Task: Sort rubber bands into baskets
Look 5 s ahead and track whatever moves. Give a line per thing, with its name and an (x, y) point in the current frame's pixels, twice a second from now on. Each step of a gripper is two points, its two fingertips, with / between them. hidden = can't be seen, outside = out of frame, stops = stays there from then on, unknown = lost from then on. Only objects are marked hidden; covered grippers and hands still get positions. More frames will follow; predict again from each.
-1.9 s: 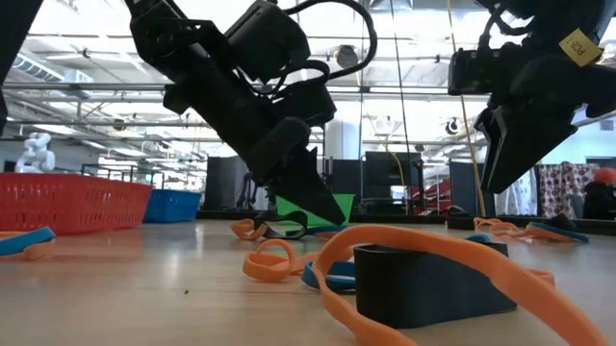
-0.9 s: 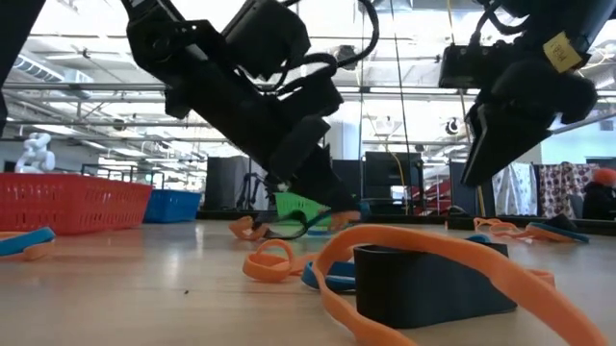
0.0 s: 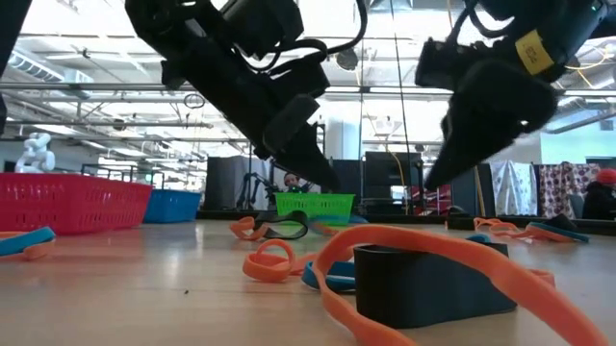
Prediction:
blue rubber band: (339, 222) (339, 230) (339, 230) (344, 229) (344, 208) (272, 155) (200, 164) (166, 181) (166, 193) hidden hidden
orange rubber band: (329, 229) (329, 226) (329, 226) (337, 227) (343, 220) (327, 226) stops
robot's left gripper: (335, 185)/(339, 185) (352, 200)/(357, 201) (365, 211)/(371, 210) (372, 231)/(379, 231) (376, 202)/(377, 202) (302, 150)/(302, 150) (198, 173)/(198, 173) (168, 188)/(168, 188) (169, 185)/(170, 190) (170, 145)/(172, 148) (170, 67)/(157, 53)
robot's right gripper: (426, 188)/(425, 187) (422, 185)/(420, 183) (423, 185)/(419, 183) (423, 185)/(419, 183) (424, 186)/(421, 184) (427, 188)/(424, 186) (423, 185)/(421, 184) (425, 186)/(421, 185) (423, 185)/(419, 183) (411, 175)/(409, 175) (401, 166)/(400, 167)

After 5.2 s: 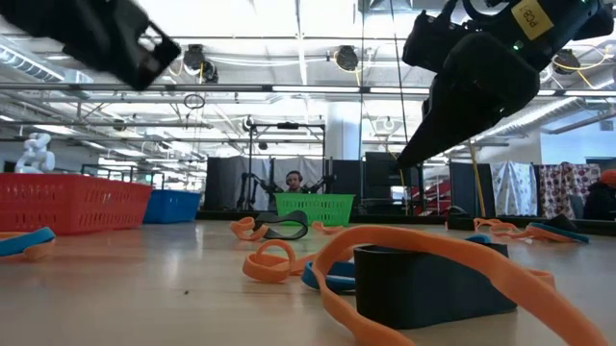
blue rubber band: (26, 241) (26, 241) (26, 241) (26, 240) (25, 240) (28, 224) (41, 129) (112, 104) (146, 154) (154, 173) (154, 173)
orange rubber band: (27, 246) (27, 246) (27, 246) (27, 246) (27, 246) (27, 244) (33, 226) (50, 241) stops
robot's left gripper: (130, 76)/(97, 56) (91, 193)/(43, 186) outside outside outside outside outside (113, 88)/(113, 88) (154, 139)/(154, 139) (169, 161)/(169, 161) (170, 163)/(170, 163)
robot's right gripper: (400, 166)/(399, 167) (393, 167)/(393, 168) (393, 167)/(393, 168) (393, 167)/(393, 168) (393, 167)/(393, 168) (393, 167)/(393, 168) (392, 166)/(392, 167) (392, 166)/(392, 167) (386, 160)/(386, 161) (388, 162)/(387, 162) (395, 168)/(393, 167)

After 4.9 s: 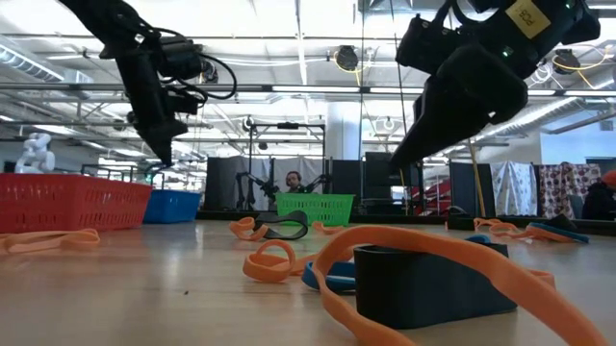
blue rubber band: (395, 263) (395, 263) (395, 263) (395, 263) (395, 263) (396, 264) (396, 264) (402, 264) (407, 263) stops
robot's left gripper: (170, 163)/(170, 163) (168, 163)/(171, 164) (194, 155)/(198, 154) (270, 18)/(264, 3) (359, 38)/(353, 17) (461, 168)/(467, 166) (457, 220)/(457, 220) (469, 246)/(469, 252) (472, 233)/(472, 238) (469, 232)/(471, 238) (464, 259)/(465, 265)
robot's right gripper: (393, 167)/(391, 166) (396, 170)/(394, 169) (396, 170)/(394, 169) (396, 169)/(394, 168) (444, 200)/(436, 200) (472, 195)/(467, 191) (530, 207)/(528, 203) (551, 196)/(542, 197) (561, 193)/(550, 195) (550, 190)/(540, 191) (549, 189)/(539, 191)

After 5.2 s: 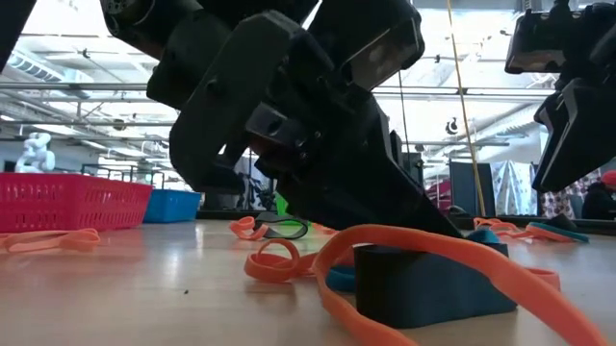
blue rubber band: (411, 260) (468, 205) (287, 144) (173, 122) (159, 159) hidden hidden hidden hidden hidden hidden
blue rubber band: (559, 233) (559, 233) (559, 233) (559, 233) (559, 233) (559, 233) (560, 233) (561, 234) (554, 224) (541, 204) (519, 175)
wide black rubber band: (557, 225) (557, 225) (557, 225) (557, 225) (557, 225) (557, 225) (557, 226) (554, 229) (547, 218) (535, 193) (513, 151)
robot's left gripper: (470, 253)/(471, 259) (496, 174)/(497, 174) (304, 53)/(304, 53) (187, 103)/(187, 103) (173, 152)/(173, 152) (164, 181)/(164, 181) (164, 189)/(165, 189) (165, 190)/(165, 190) (161, 188)/(164, 191) (187, 174)/(192, 174) (230, 161)/(231, 157)
robot's right gripper: (549, 189)/(539, 190) (549, 189)/(538, 190) (609, 185)/(582, 194) outside outside (564, 214)/(563, 207) (545, 215)/(547, 209) (558, 245)/(558, 238) (550, 235)/(550, 234) (540, 210)/(540, 210) (504, 146)/(504, 147)

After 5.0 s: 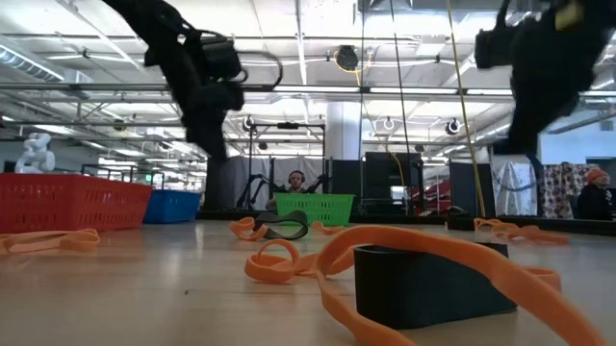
blue rubber band: (521, 175) (502, 170) (508, 192) (517, 215) (525, 239) (530, 240) (531, 240) (515, 181) (386, 152) (216, 141) (137, 144)
wide black rubber band: (514, 150) (492, 160) (501, 183) (513, 207) (524, 231) (525, 236) (517, 237) stops
robot's left gripper: (225, 163)/(227, 160) (256, 146)/(256, 140) (270, 138)/(269, 132) (384, 116)/(377, 109) (508, 214)/(511, 223) (509, 232)/(511, 239) (511, 244)/(512, 245) (523, 162)/(523, 162) (409, 140)/(409, 140) (218, 124)/(218, 124) (131, 133)/(131, 133)
robot's right gripper: (508, 152)/(508, 152) (494, 149)/(494, 151) (527, 169)/(532, 168) (522, 160)/(525, 160) (526, 159)/(527, 159) (524, 158)/(525, 158) (523, 158)/(523, 157) (523, 158)/(524, 157) (533, 155)/(535, 157) outside outside

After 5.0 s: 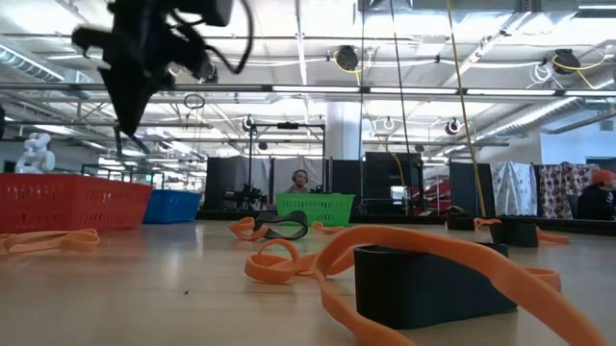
blue rubber band: (132, 144) (151, 175) (154, 185) (164, 184) (164, 184) hidden hidden hidden hidden hidden hidden
robot's left gripper: (131, 134)/(131, 134) (154, 170)/(154, 170) (153, 177)/(153, 177) (171, 173)/(171, 174) (169, 173)/(170, 176) (165, 172)/(166, 177) (168, 165)/(170, 169) (239, 132)/(240, 129) (255, 76)/(243, 60) (416, 125)/(414, 103) (558, 145)/(581, 109)

